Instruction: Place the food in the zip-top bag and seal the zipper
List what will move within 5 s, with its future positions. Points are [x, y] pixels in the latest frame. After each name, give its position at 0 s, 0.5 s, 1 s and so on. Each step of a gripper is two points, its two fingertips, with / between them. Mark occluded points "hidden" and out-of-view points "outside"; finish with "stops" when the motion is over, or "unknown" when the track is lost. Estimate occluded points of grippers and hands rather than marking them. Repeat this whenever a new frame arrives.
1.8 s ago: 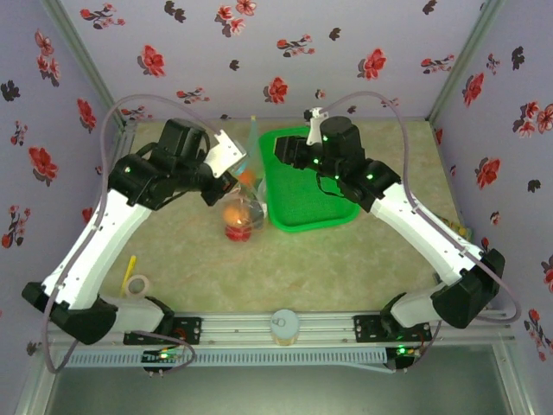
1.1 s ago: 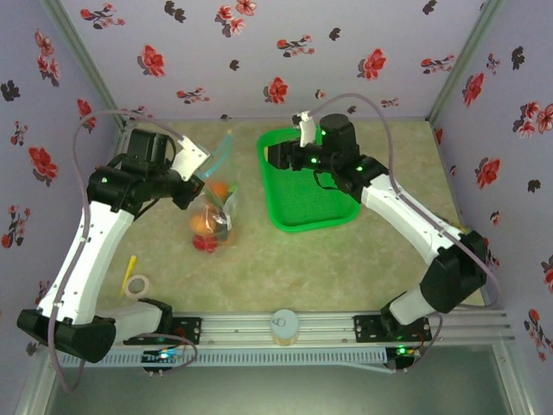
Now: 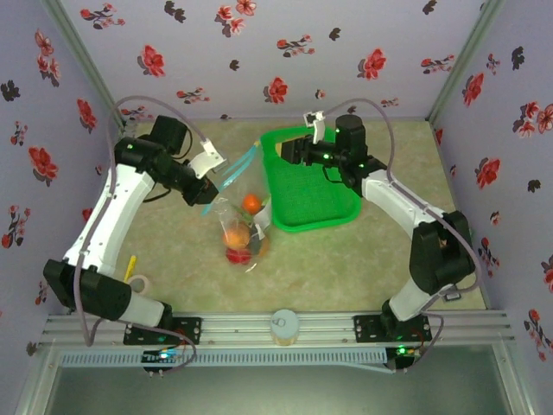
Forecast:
clear zip-top bag with food: [240, 207] [234, 206] [233, 207] [233, 207] [238, 206] [244, 199] [247, 197] [246, 195] [244, 189] [241, 183] [243, 183]
robot's left gripper: [215, 193]/[217, 196] [198, 189]/[200, 191] [199, 188]/[201, 189] [199, 187]/[202, 189] [199, 185]/[202, 188] [201, 184]/[209, 190] [196, 193]/[210, 201] [205, 189]/[220, 197] [218, 192]/[221, 194] [193, 152]/[196, 153] [177, 173]/[198, 184]
robot's right gripper: [278, 147]/[286, 144] [268, 145]/[271, 143] [248, 142]/[252, 136] [245, 155]/[247, 151] [251, 159]/[251, 159] [266, 151]/[266, 151] [270, 152]/[270, 152] [270, 151]/[270, 151] [270, 150]/[270, 150] [278, 153]/[278, 153] [277, 146]/[277, 146]

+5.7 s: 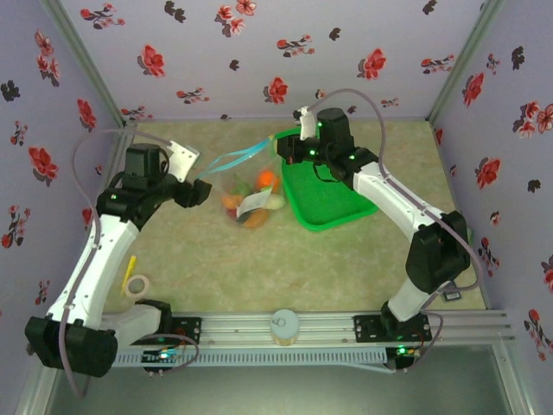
clear zip-top bag with food: [246, 182] [248, 181] [245, 178] [235, 183] [229, 183] [227, 183] [226, 184] [226, 183] [224, 181] stops
robot's left gripper: [188, 172]/[207, 184] [203, 175]/[204, 176] [198, 160]/[198, 160] [191, 161]/[191, 161] [183, 164]/[184, 164] [183, 166]/[183, 167] [183, 168]/[183, 168] [176, 165]/[180, 166] [164, 138]/[175, 142] [220, 127]/[230, 137] [234, 129]/[243, 142]
robot's right gripper: [276, 144]/[276, 144] [277, 143]/[278, 143] [279, 141]/[289, 139] [280, 160]/[288, 157] [274, 158]/[279, 154] [262, 162]/[266, 158] [255, 163]/[258, 158] [255, 162]/[255, 162] [249, 153]/[249, 153] [243, 151]/[243, 150] [244, 158]/[244, 158]

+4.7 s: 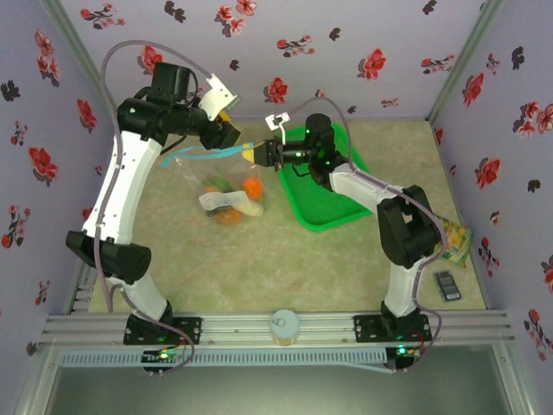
robot's left gripper: [229, 122]/[239, 133] [235, 134]/[245, 148] [238, 139]/[247, 153] [242, 146]/[246, 152] [244, 150]/[245, 150] [244, 147]/[244, 147] [235, 146]/[238, 151] [235, 142]/[242, 152] [238, 140]/[245, 151] [241, 142]/[246, 149] [243, 140]/[249, 149]

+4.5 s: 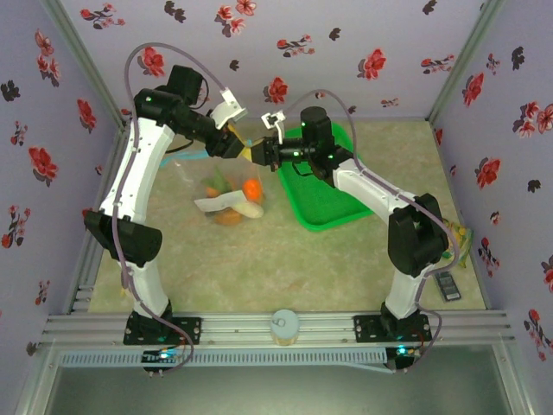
robot's left gripper: [240, 142]/[245, 150] [244, 140]/[249, 149] [241, 143]/[246, 153] [243, 147]/[246, 154] [242, 147]/[245, 154] [240, 147]/[244, 154] [242, 149]/[242, 151] [239, 149]/[240, 150] [230, 150]/[230, 151] [218, 152]/[219, 153] [209, 153]/[210, 154]
robot's right gripper: [243, 154]/[243, 153] [240, 163]/[240, 162] [242, 161]/[242, 161] [242, 159]/[242, 159] [242, 160]/[242, 160] [241, 159]/[242, 159] [240, 158]/[240, 158] [244, 155]/[244, 155] [247, 152]/[247, 152] [251, 152]/[251, 152] [256, 151]/[257, 151]

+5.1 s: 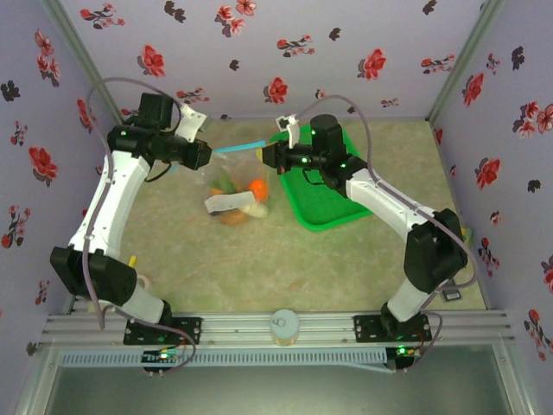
clear zip-top bag with food: [227, 182] [232, 182] [233, 182] [235, 183] [233, 195] [224, 221] [229, 209] [233, 198] stops
green plastic basket: [324, 176] [324, 176] [324, 176] [324, 176] [324, 176] [324, 176] [324, 176] [324, 176] [324, 176] [322, 176] [311, 179]
robot's left gripper: [207, 154]/[208, 155] [200, 154]/[201, 154] [189, 159]/[191, 159] [183, 164]/[184, 164] [181, 174]/[182, 174] [165, 190]/[167, 190] [183, 165]/[184, 165] [196, 157]/[197, 157] [192, 160]/[200, 158] [164, 151]/[171, 147] [163, 190]/[173, 186]
robot's right gripper: [259, 152]/[259, 151] [265, 152]/[266, 152] [269, 153]/[269, 153] [271, 153]/[271, 153] [269, 163]/[269, 162] [259, 180]/[260, 180] [257, 159]/[259, 159] [294, 138]/[307, 137] [353, 161]/[372, 166] [352, 163]/[369, 169] [348, 171]/[361, 177]

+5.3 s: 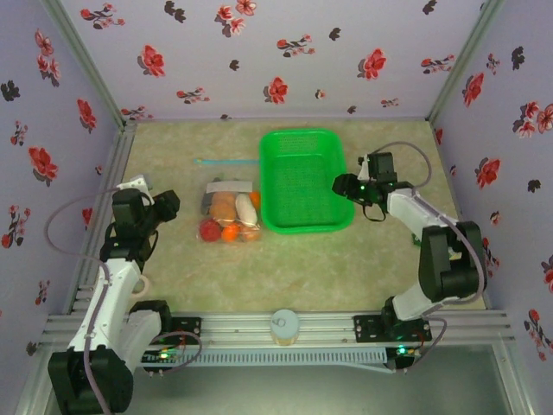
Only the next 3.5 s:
robot's left gripper: [162, 198]/[173, 194] [159, 200]/[172, 194] [139, 215]/[169, 204] [142, 211]/[172, 203] [149, 200]/[180, 196] [148, 200]/[179, 196] [147, 196]/[177, 192] [147, 194]/[178, 189]
robot's right gripper: [336, 186]/[348, 192] [343, 179]/[360, 186] [378, 186]/[408, 198] [382, 187]/[412, 200] [380, 199]/[409, 208] [373, 191]/[402, 198] stops

